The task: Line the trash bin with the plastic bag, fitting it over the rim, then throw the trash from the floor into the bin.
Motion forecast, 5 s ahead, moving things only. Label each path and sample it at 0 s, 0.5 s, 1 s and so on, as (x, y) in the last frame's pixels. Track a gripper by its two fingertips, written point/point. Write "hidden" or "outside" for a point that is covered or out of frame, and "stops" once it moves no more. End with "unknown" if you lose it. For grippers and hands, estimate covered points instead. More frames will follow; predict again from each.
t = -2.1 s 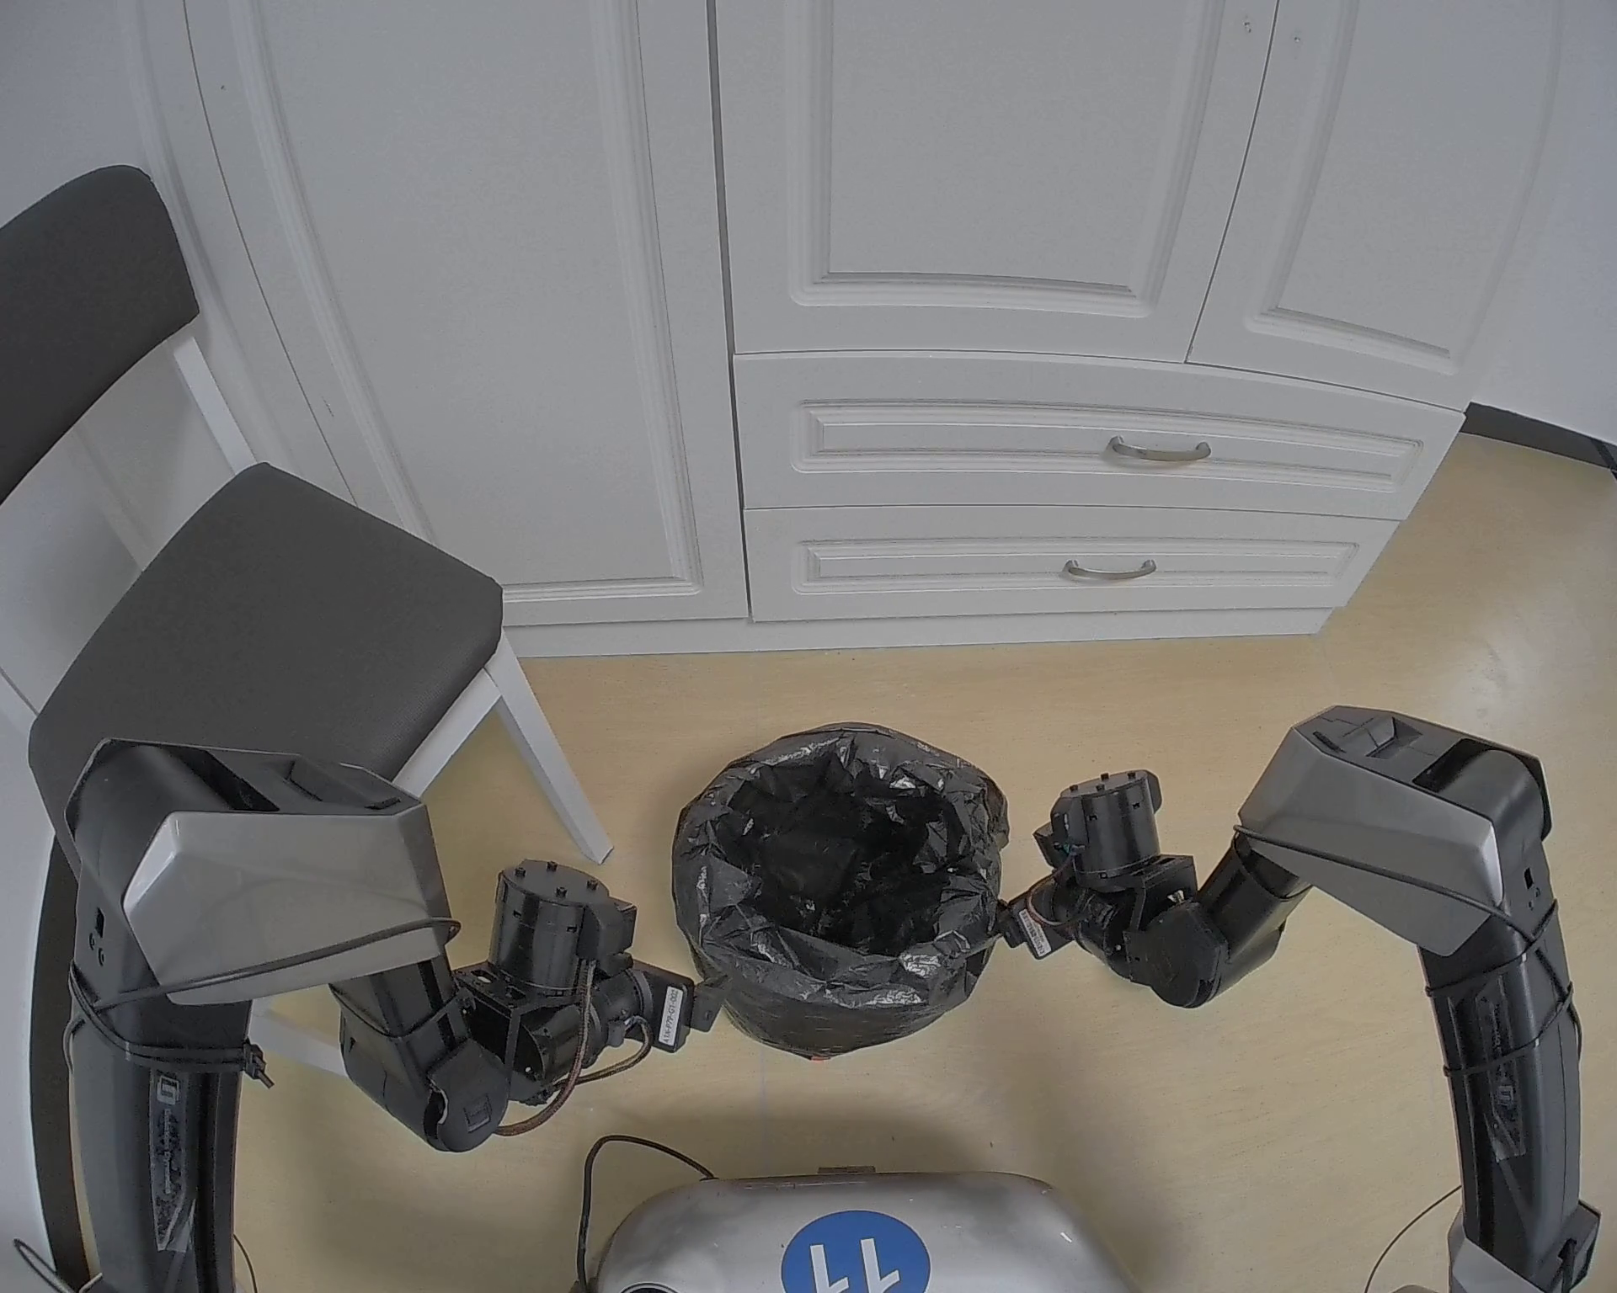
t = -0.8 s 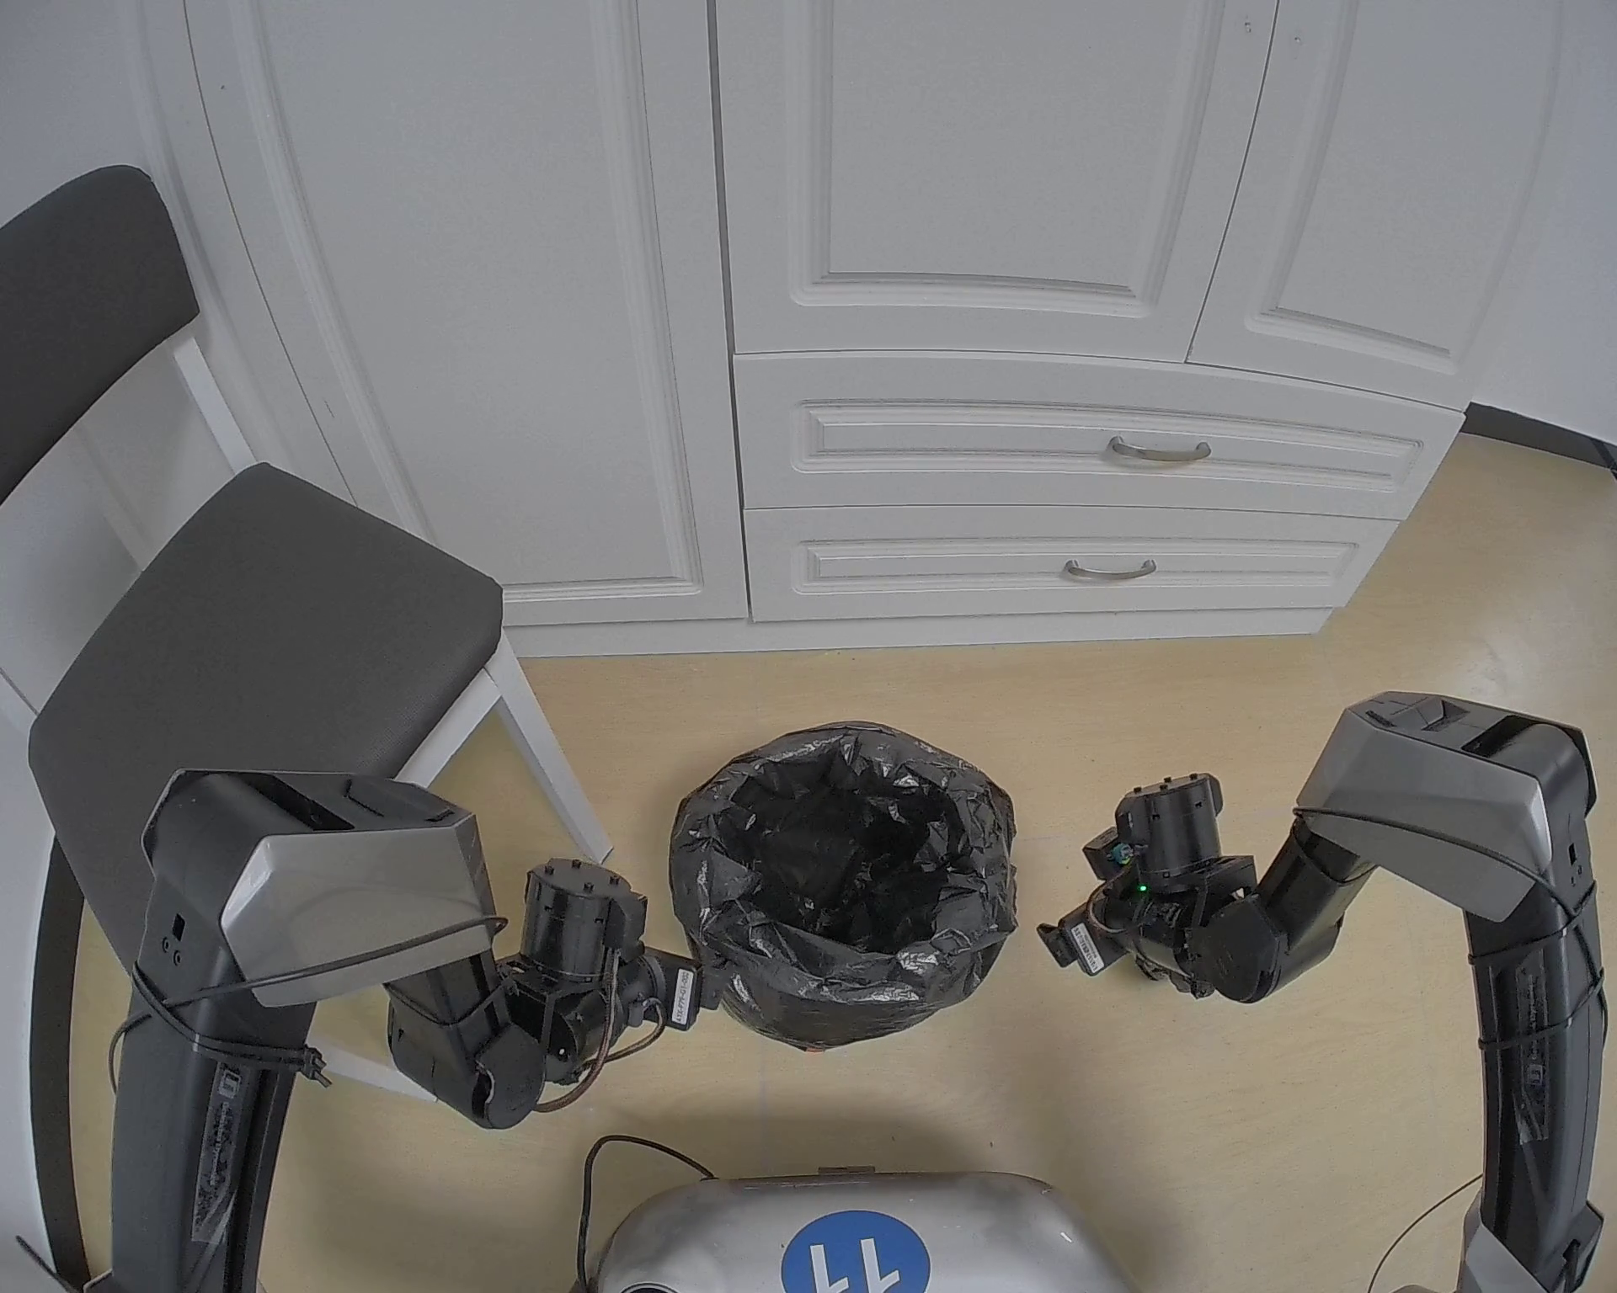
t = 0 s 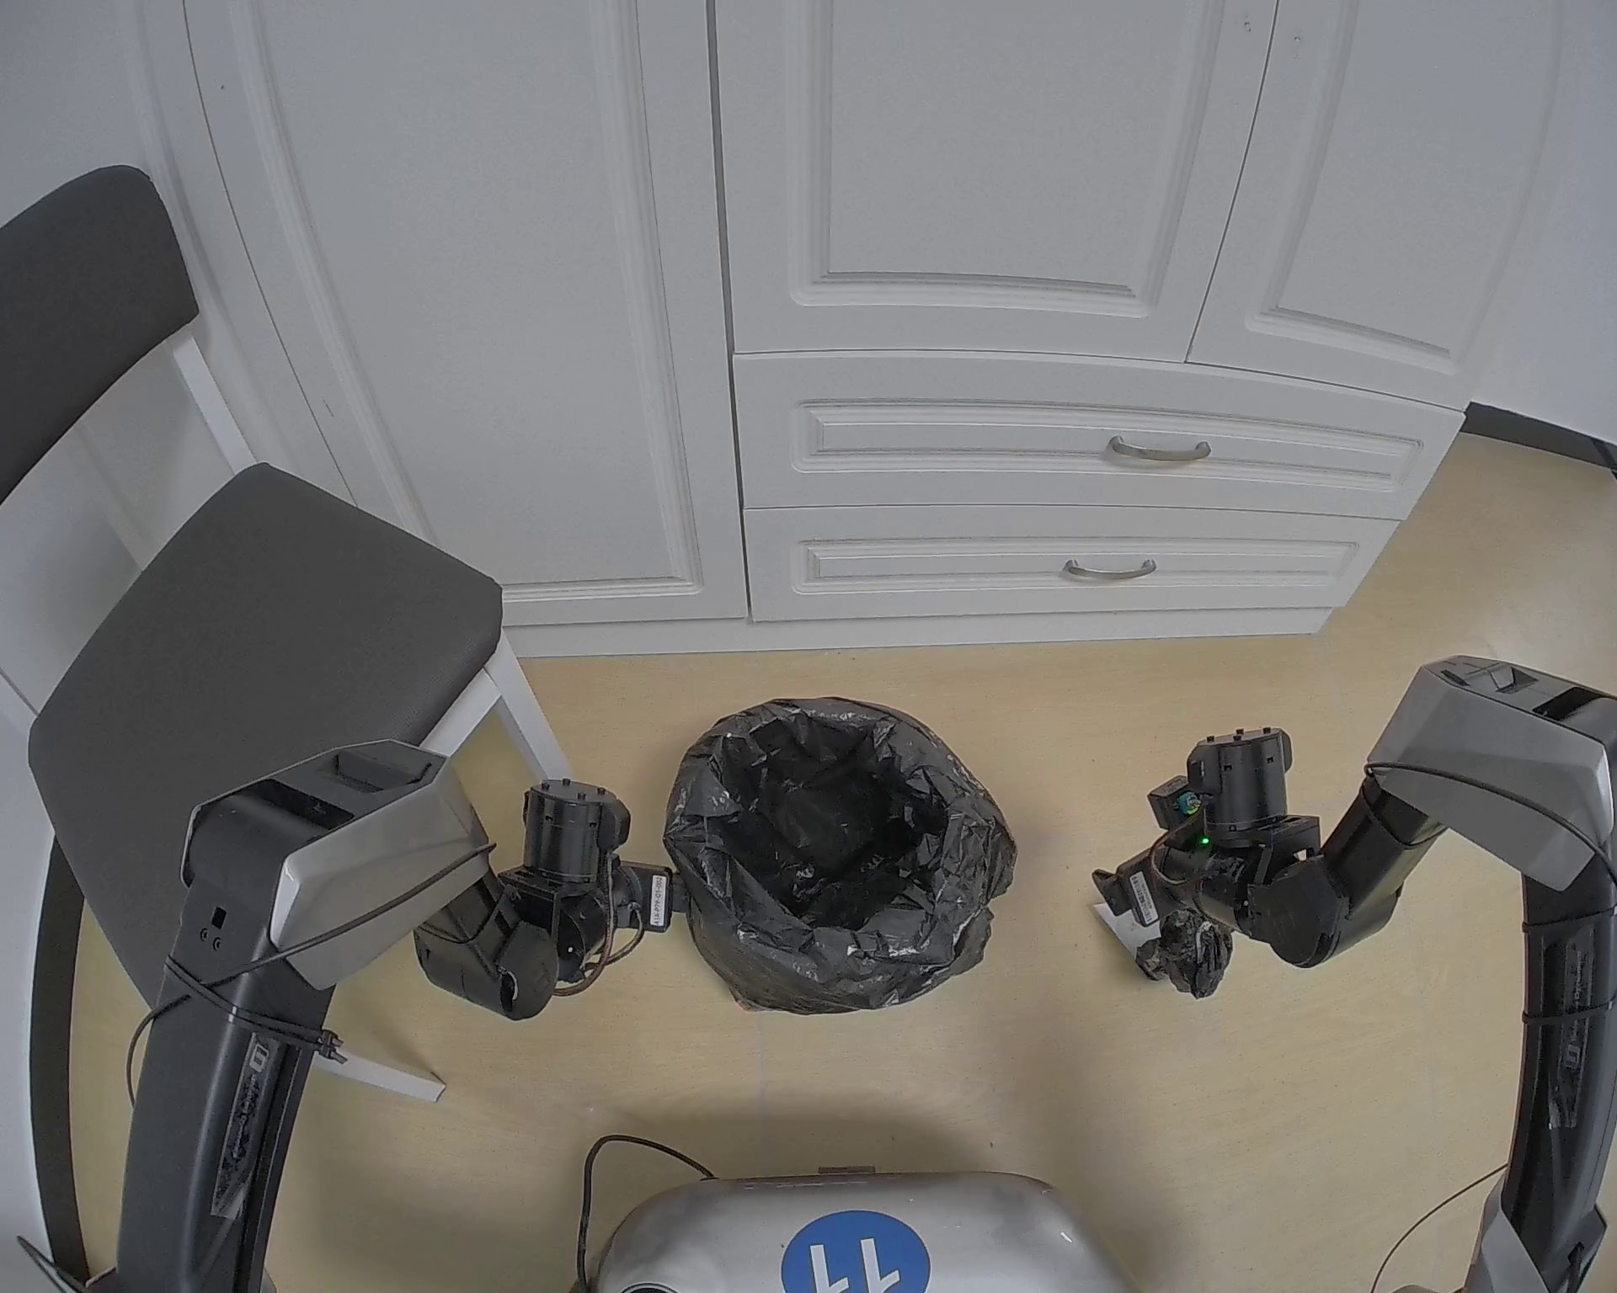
robot's left gripper: (583, 859)/(684, 873) (552, 874)/(649, 908) (608, 922)/(695, 981) (671, 892)/(752, 944) (670, 907)/(674, 909) (659, 889)/(664, 892) (676, 887)/(681, 890) (623, 866)/(709, 919) (571, 862)/(655, 913) (595, 835)/(680, 886) (584, 855)/(676, 904)
robot's right gripper: (1101, 873)/(1193, 819) (1104, 869)/(1195, 815) (1100, 873)/(1192, 817) (1099, 875)/(1191, 819) (1102, 877)/(1193, 821) (1101, 879)/(1193, 823) (1102, 881)/(1194, 824) (1108, 882)/(1199, 823) (1112, 880)/(1203, 822) (1122, 871)/(1212, 815) (1150, 820)/(1241, 768)

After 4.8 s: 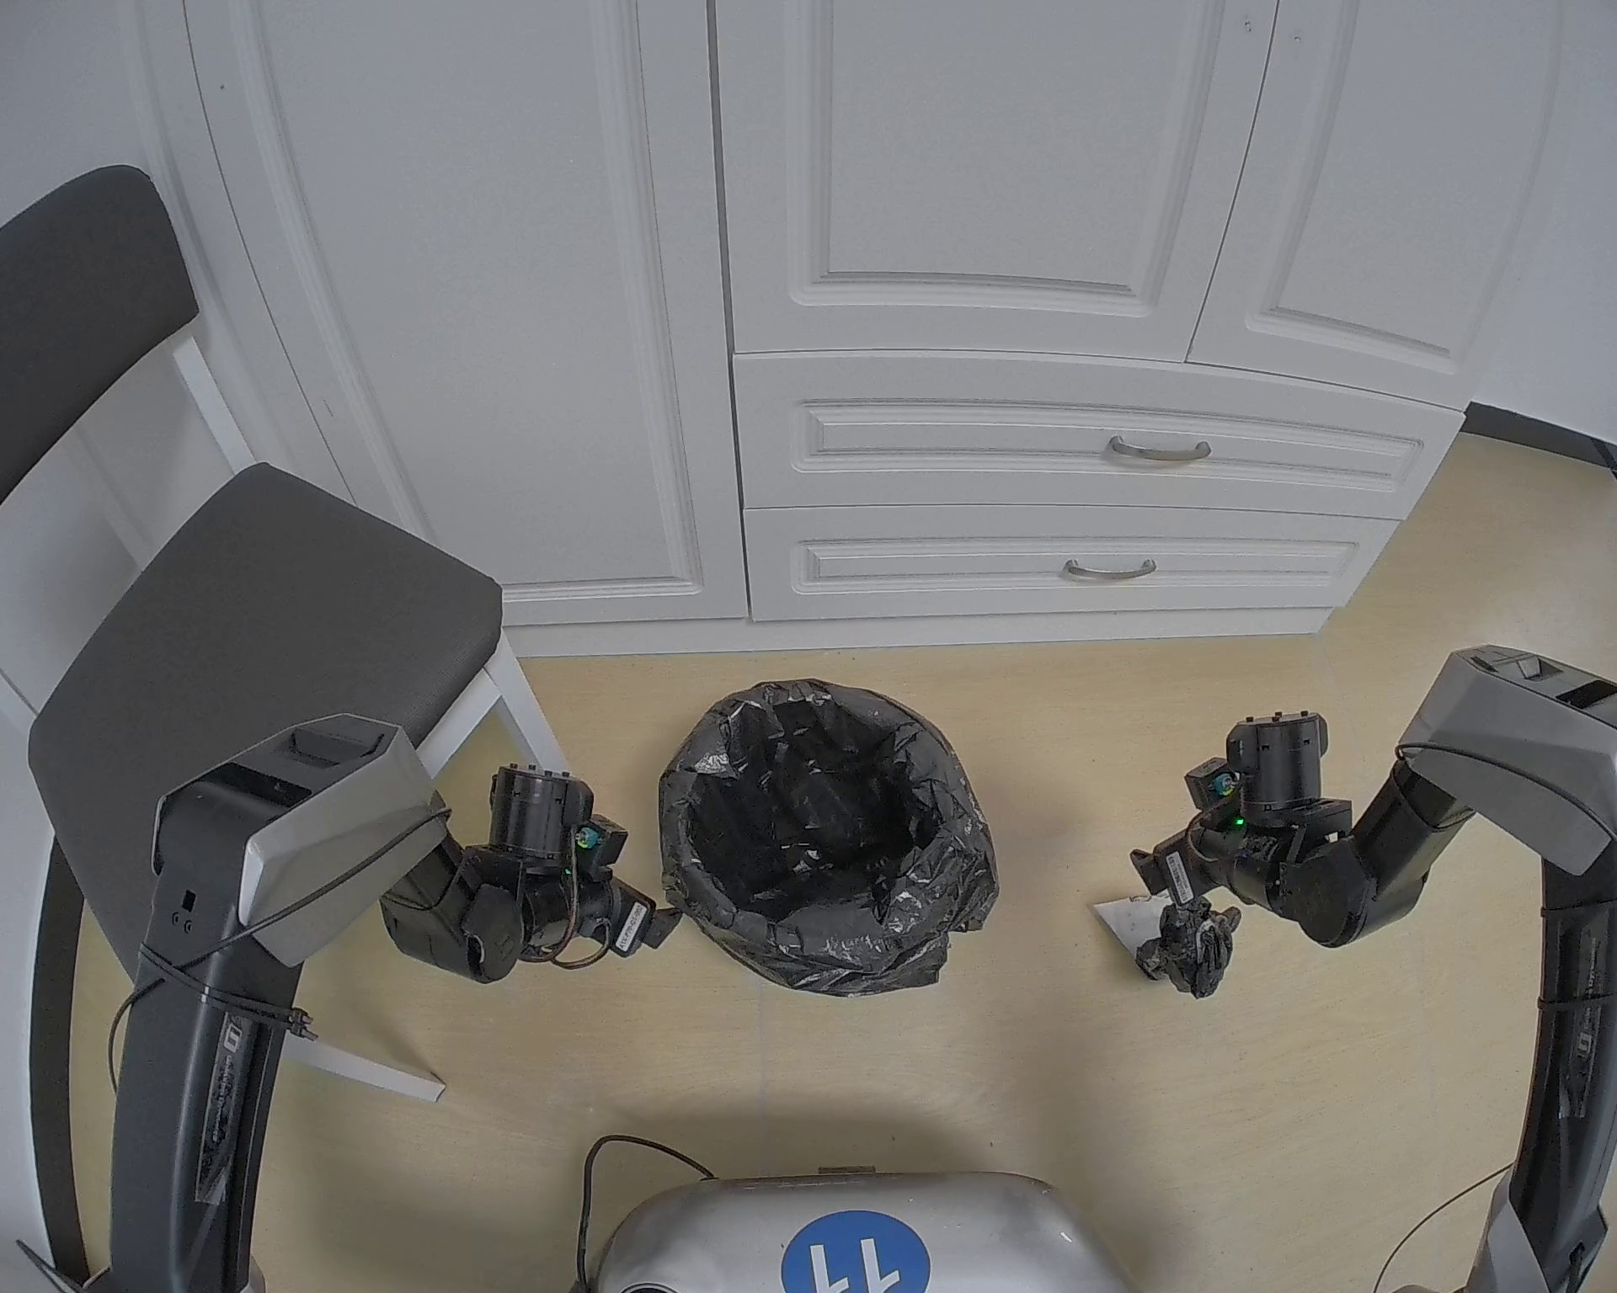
black plastic bin liner: (829, 836) (829, 836) (829, 836) (829, 835) (829, 833) (829, 831) (830, 832) (827, 839) (816, 854) (806, 869) (806, 903)
round trash bin: (826, 841) (826, 841) (826, 841) (826, 841) (826, 841) (826, 841) (828, 841) (825, 846) (815, 860) (806, 874) (806, 906)
robot's left gripper: (588, 861)/(674, 914) (571, 846)/(673, 889) (603, 795)/(717, 835) (679, 706)/(795, 693) (698, 668)/(798, 628) (692, 732)/(789, 692) (689, 779)/(791, 744) (682, 735)/(781, 695) (675, 726)/(771, 686) (675, 732)/(769, 693) (671, 773)/(769, 736)
robot's right gripper: (1139, 853)/(1229, 800) (1162, 810)/(1253, 755) (1149, 787)/(1244, 741) (1056, 680)/(1153, 703) (952, 640)/(1023, 716) (904, 749)/(982, 812) (910, 749)/(995, 807) (920, 676)/(995, 744) (931, 717)/(1005, 781) (922, 770)/(1003, 821) (939, 758)/(1021, 808)

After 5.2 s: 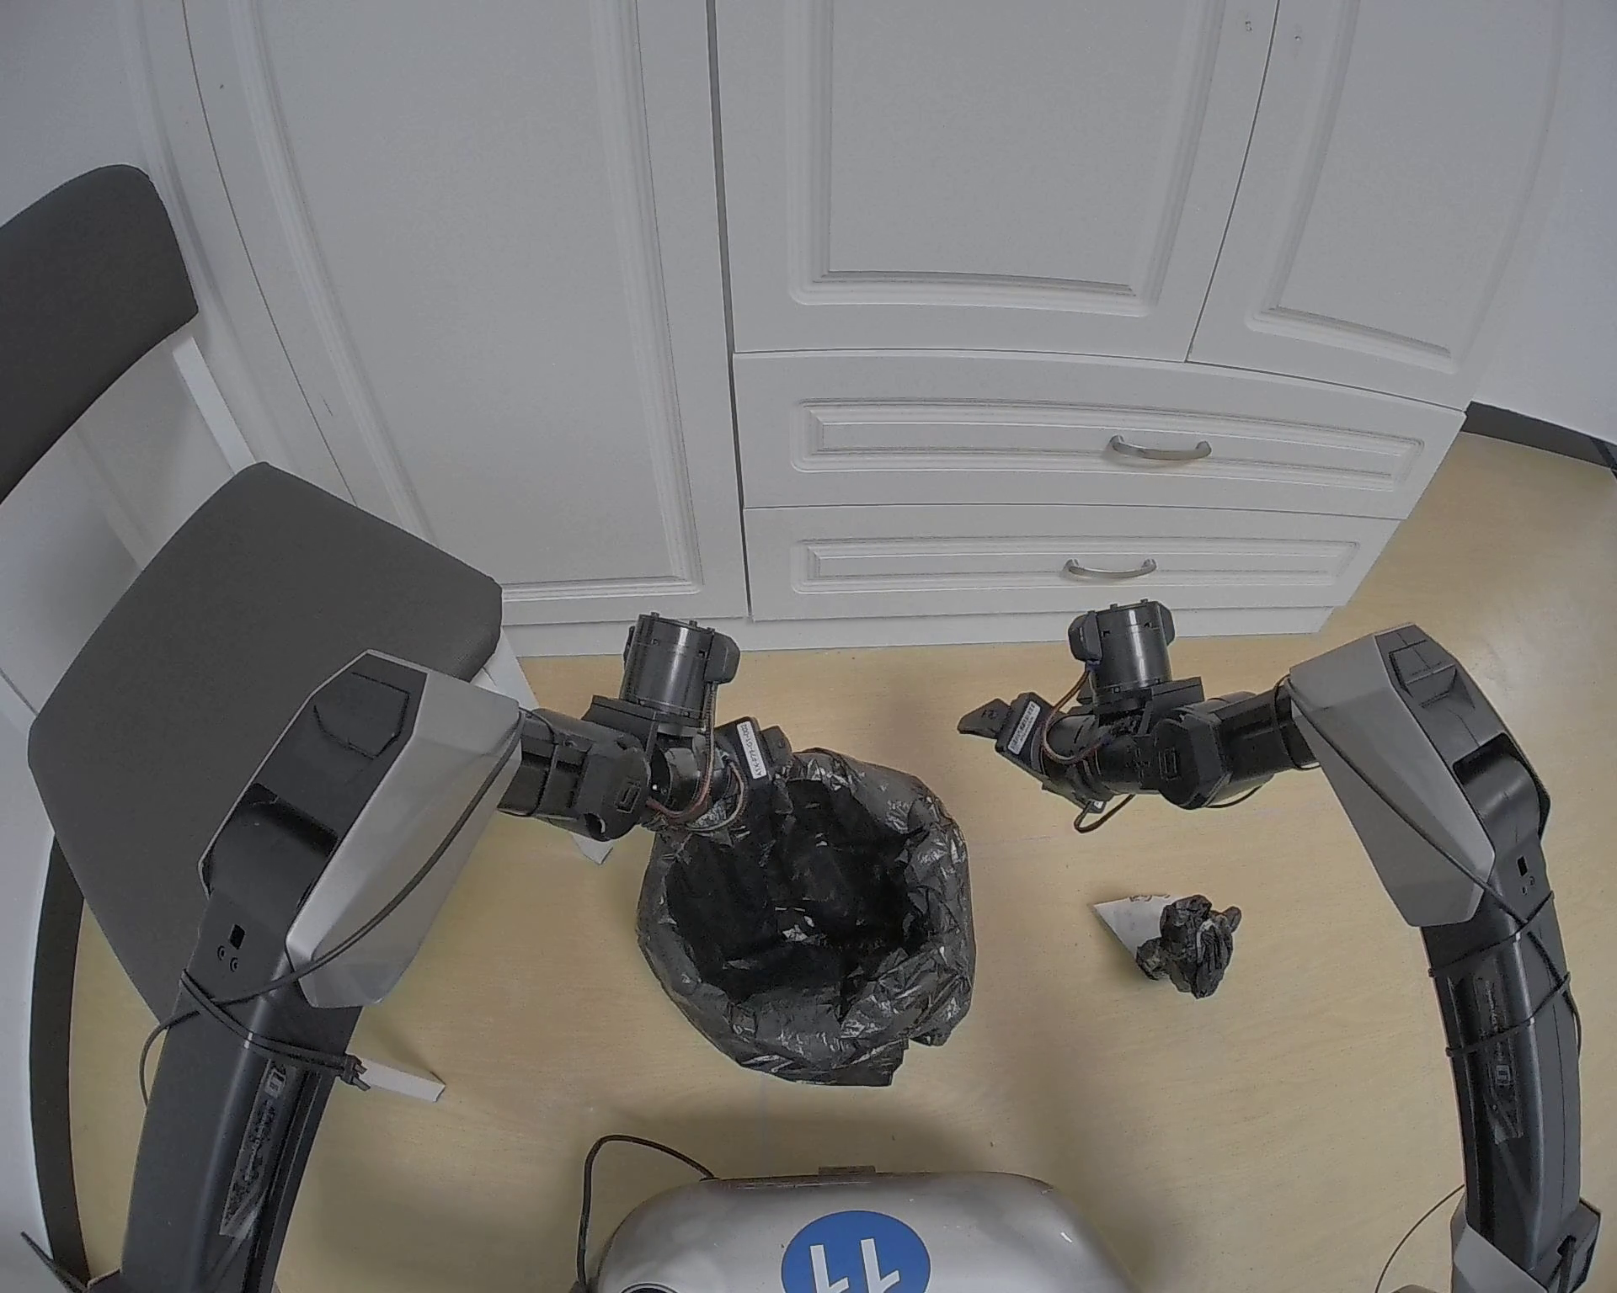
black plastic bin liner: (806, 917) (808, 921) (810, 922) (808, 925) (786, 927) (787, 915) (785, 893) stops
round trash bin: (806, 919) (808, 923) (810, 924) (808, 925) (786, 929) (787, 916) (785, 896) stops
crumpled black plastic with white paper: (1172, 942) (1172, 942) (1173, 941) (1171, 939) (1155, 947) (1153, 936) (1148, 919) (1146, 922) (1149, 928) (1098, 843) (1033, 735)
robot's left gripper: (681, 788)/(782, 753) (674, 764)/(775, 727) (687, 751)/(800, 725) (675, 712)/(806, 700) (653, 683)/(799, 685) (639, 700)/(795, 719) (635, 703)/(791, 724) (645, 714)/(801, 738) (622, 699)/(786, 726) (527, 593)/(715, 635) (260, 499)/(433, 506)
robot's right gripper: (964, 728)/(1044, 781) (1033, 766)/(1123, 780) (1151, 810)/(1232, 806) (1167, 841)/(1242, 846) (1172, 884)/(1245, 886) (1163, 869)/(1236, 873) (1159, 871)/(1232, 872) (1130, 916)/(1200, 905) (1169, 916)/(1173, 916) (1185, 830)/(1189, 831) (1156, 708)/(1163, 711)

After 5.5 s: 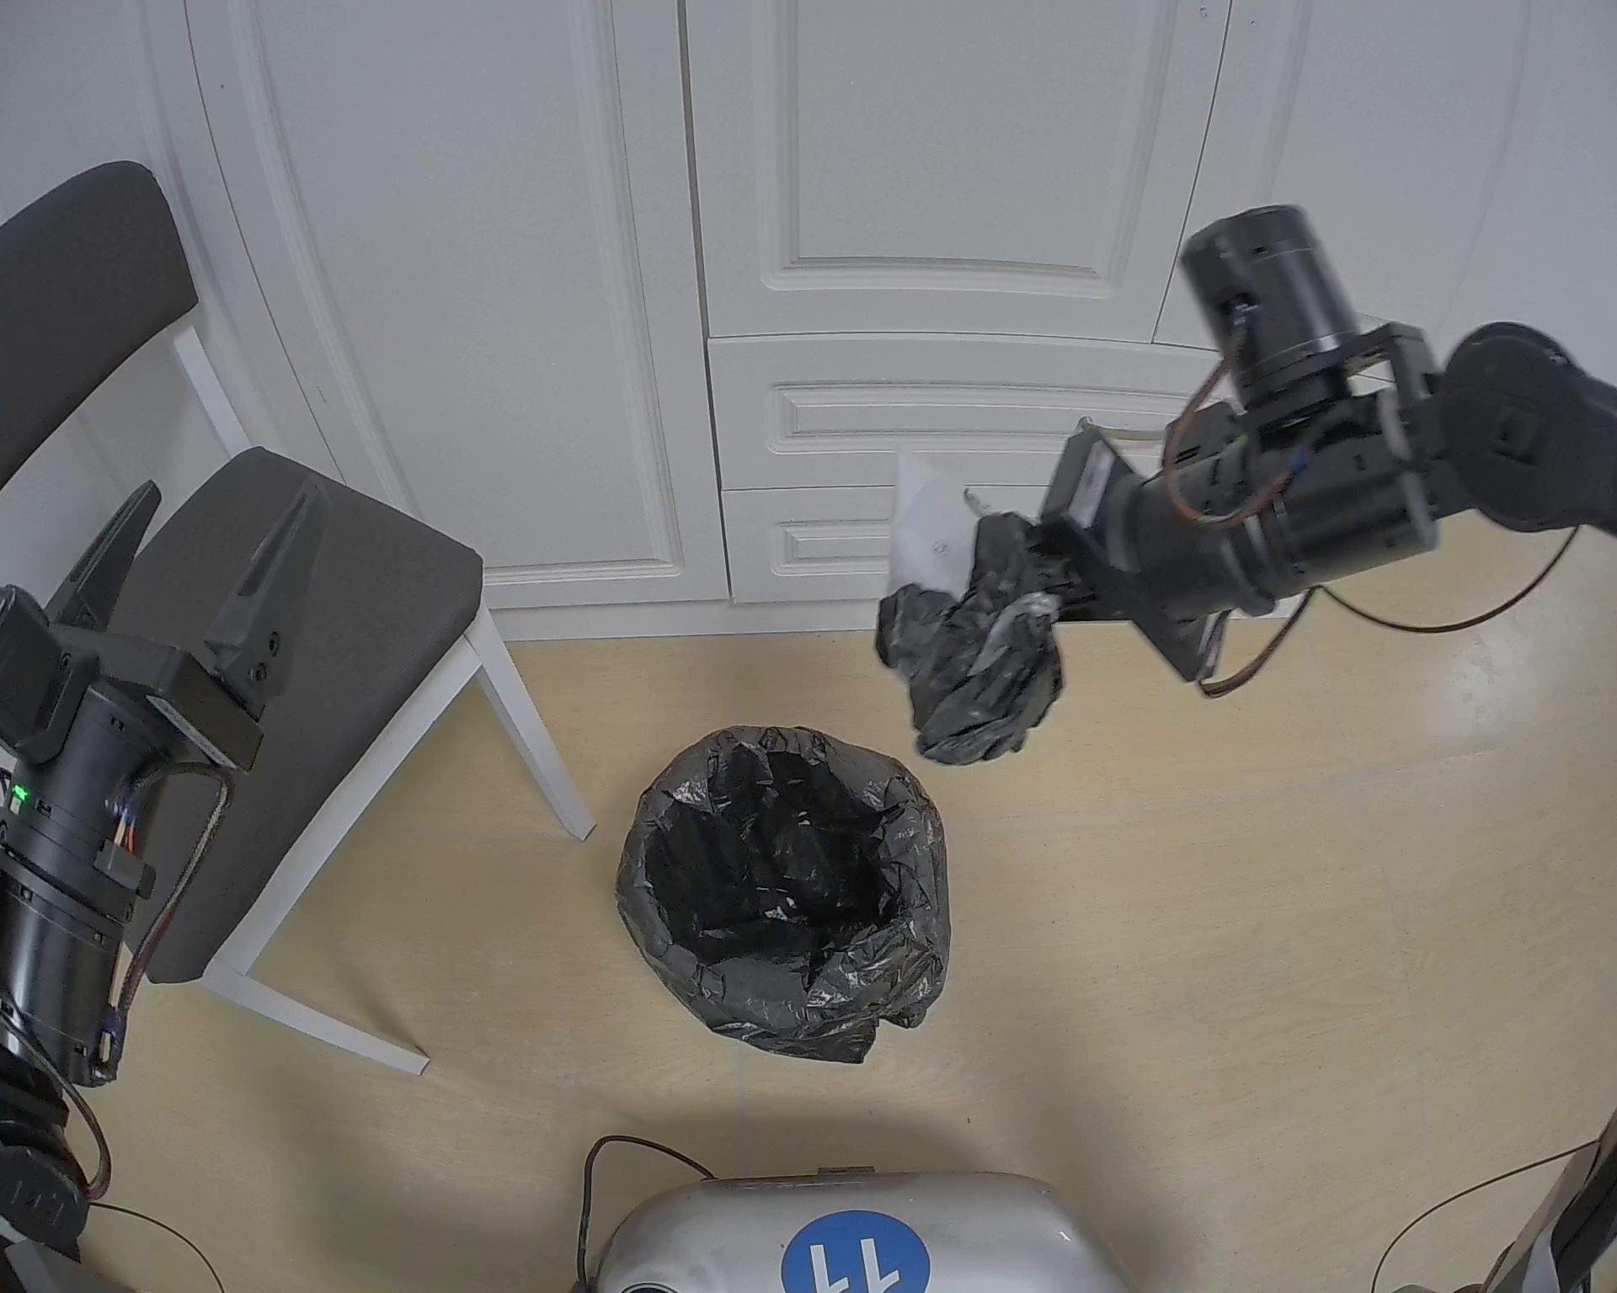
crumpled black plastic with white paper: (968, 626) (768, 775) (750, 864) (773, 871) (754, 865) (785, 900) stops
robot's left gripper: (154, 499)/(310, 496) (79, 444)/(233, 434) (80, 438)/(235, 429) (96, 445)/(255, 446) (111, 448)/(273, 452) (117, 450)/(282, 460) (123, 460)/(289, 473) (129, 476)/(295, 493) (118, 492)/(281, 511) outside/(36, 451) outside
robot's right gripper: (1002, 607)/(1009, 613) (804, 777)/(810, 783) (786, 856)/(791, 861) (816, 865)/(820, 869) (796, 861)/(800, 866) (759, 824)/(822, 892) (749, 791)/(832, 879) (878, 743)/(1000, 783) (1089, 619)/(1196, 616) (1476, 454)/(1552, 469) outside

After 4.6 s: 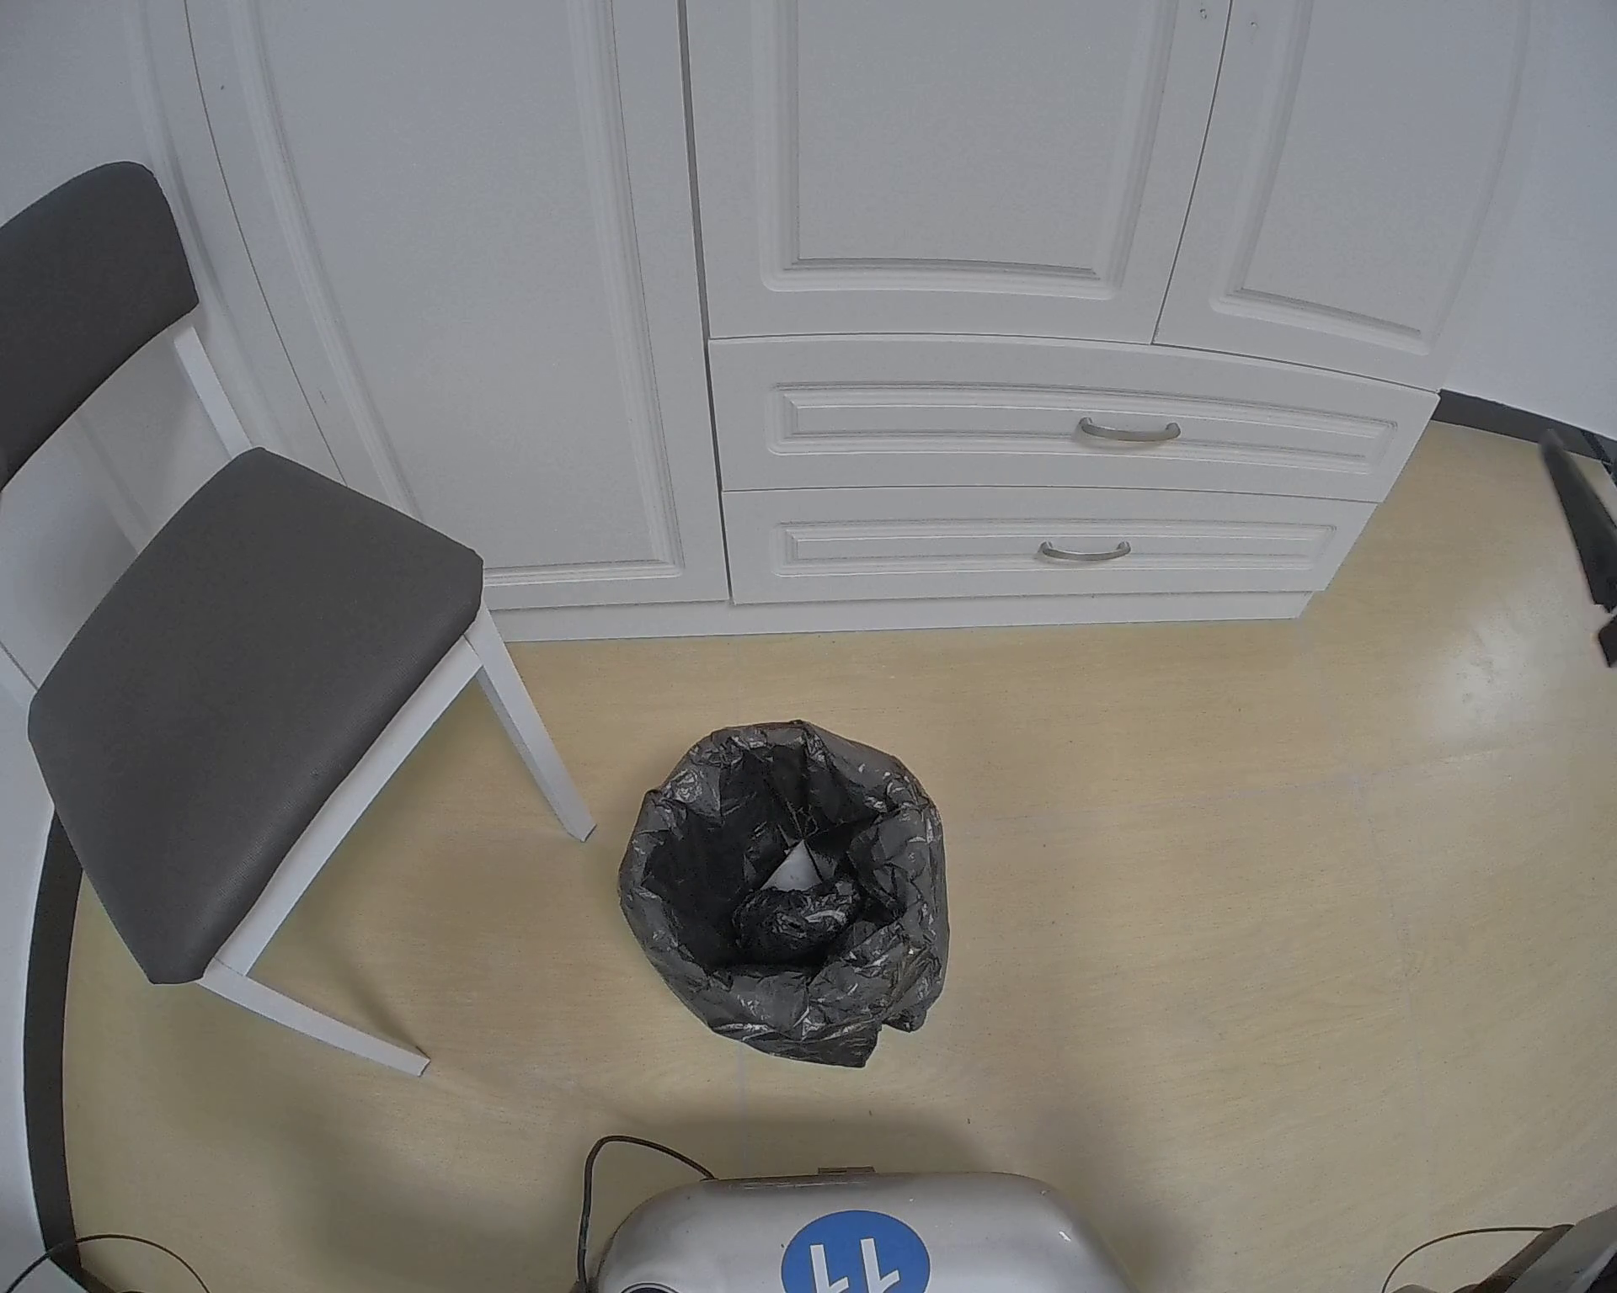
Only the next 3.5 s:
robot's left gripper: outside outside outside outside outside/(23, 1022) (42, 1076)/(156, 1121) (67, 1086)/(182, 1142) (68, 1087)/(184, 1143)
robot's right gripper: (1554, 441)/outside outside outside outside outside outside (1571, 1033)/outside (1501, 1104)/(1588, 1045)

